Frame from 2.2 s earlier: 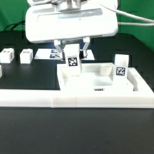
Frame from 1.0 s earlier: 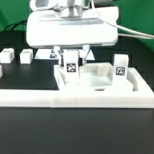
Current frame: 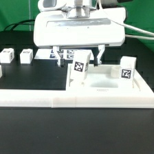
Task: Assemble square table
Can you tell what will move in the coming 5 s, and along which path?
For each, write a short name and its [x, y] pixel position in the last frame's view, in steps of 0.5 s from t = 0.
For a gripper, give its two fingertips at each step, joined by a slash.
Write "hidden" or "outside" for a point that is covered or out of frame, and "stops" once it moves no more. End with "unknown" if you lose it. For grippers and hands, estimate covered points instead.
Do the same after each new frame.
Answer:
white table leg: [80, 66] [80, 66] [80, 66] [80, 66] [78, 66] [79, 66] [80, 67] [82, 67] [83, 67] stops
white table leg: [127, 72] [127, 72] [127, 72] [127, 72] [129, 72] [129, 72] [130, 73] stops
gripper: [64, 66]/[93, 66] [64, 66]/[93, 66] [69, 66]/[98, 62] [66, 65]/[95, 61] [68, 65]/[88, 62] [73, 64]/[84, 64] [78, 65]/[82, 68] [80, 66]/[81, 68] [77, 63]/[96, 66] [71, 64]/[98, 64] [72, 67]/[101, 65]

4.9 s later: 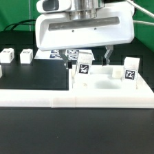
white table leg: [83, 67] [83, 68] [81, 68] [80, 68] [80, 68] [80, 68] [81, 69] [81, 69] [78, 69] [80, 70] [82, 70]
gripper: [72, 67]/[101, 65] [76, 67]/[89, 66] [77, 67]/[87, 69] [79, 67]/[84, 70] [72, 67]/[91, 70] [62, 67]/[89, 66] [70, 69]/[99, 66] [74, 69]/[88, 68] [74, 69]/[84, 70] [77, 68]/[82, 71] [68, 68]/[91, 70]

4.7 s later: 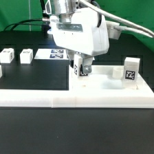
gripper: [75, 68]/[85, 72] [66, 69]/[93, 70] [66, 69]/[95, 67] [74, 68]/[87, 67] [72, 67]/[84, 68] [75, 65]/[81, 69] [79, 66]/[80, 70] [74, 66]/[93, 70] [68, 68]/[96, 70] [66, 70]/[91, 70] [74, 70]/[86, 71]

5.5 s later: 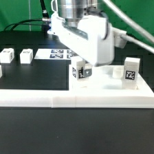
white table leg: [80, 72] [81, 72] [81, 72] [80, 72] [78, 73] [76, 73] [78, 73] stops
gripper: [80, 70]/[85, 74] [82, 69]/[83, 74] [69, 68]/[87, 74] [67, 73]/[96, 74] [64, 75]/[88, 74] [71, 74]/[82, 75] [75, 73]/[79, 77] [79, 72]/[78, 78] [79, 70]/[78, 82] [73, 63]/[88, 71] [68, 71]/[96, 74]

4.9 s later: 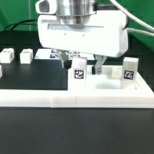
white square tabletop: [103, 79] [103, 79] [104, 79] [104, 79] [104, 77] [104, 76] [103, 75] [102, 78] stops
gripper: [69, 69]/[94, 73] [66, 72]/[95, 73] [73, 72]/[86, 73] [74, 71]/[81, 75] [77, 70]/[77, 75] [79, 69]/[75, 74] [79, 69]/[73, 74] [79, 68]/[73, 73] [82, 62]/[73, 73] stops

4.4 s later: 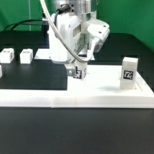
gripper: [81, 62]/[73, 73] [81, 63]/[73, 74] [81, 63]/[73, 74] [78, 45]/[78, 53] [75, 37]/[88, 42] [67, 45]/[93, 46] [60, 49]/[88, 49] [55, 61]/[81, 62] [52, 74]/[78, 76] [48, 76]/[73, 78] [51, 74]/[75, 75]

